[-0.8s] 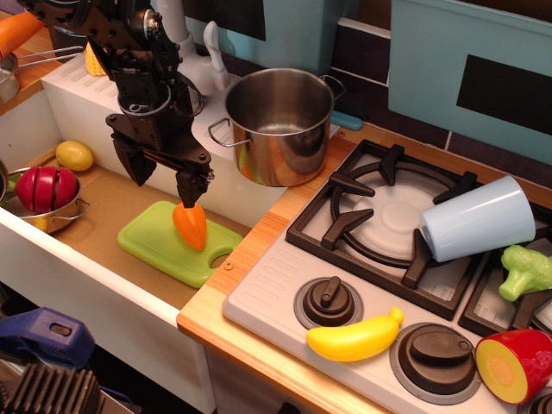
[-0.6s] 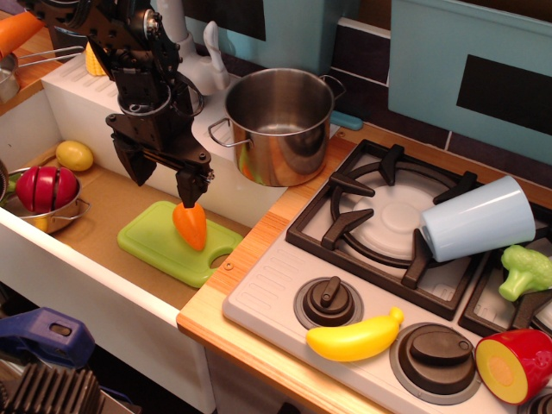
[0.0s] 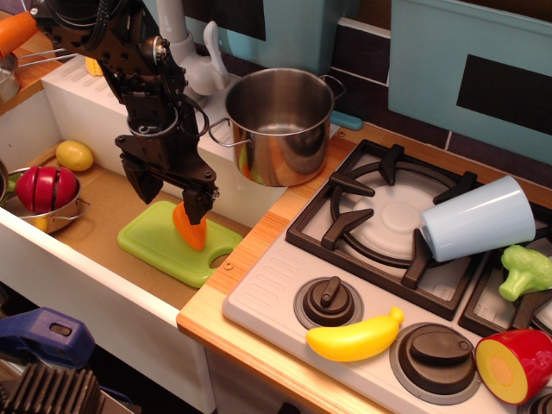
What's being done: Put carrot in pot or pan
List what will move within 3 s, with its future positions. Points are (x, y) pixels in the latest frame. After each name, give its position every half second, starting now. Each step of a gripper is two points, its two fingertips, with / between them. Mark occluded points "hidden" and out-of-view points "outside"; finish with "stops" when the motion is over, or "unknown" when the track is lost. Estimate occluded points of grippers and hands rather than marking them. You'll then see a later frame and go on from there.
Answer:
orange toy carrot: (191, 225) (191, 225) (183, 226) (176, 226) (166, 201) (154, 170) (147, 152)
black robot gripper: (147, 204)/(195, 223) (152, 211)/(198, 231) (157, 221)/(200, 240) (162, 226)/(196, 239) (151, 202)/(187, 215) (135, 171)/(177, 187) (126, 153)/(172, 170)

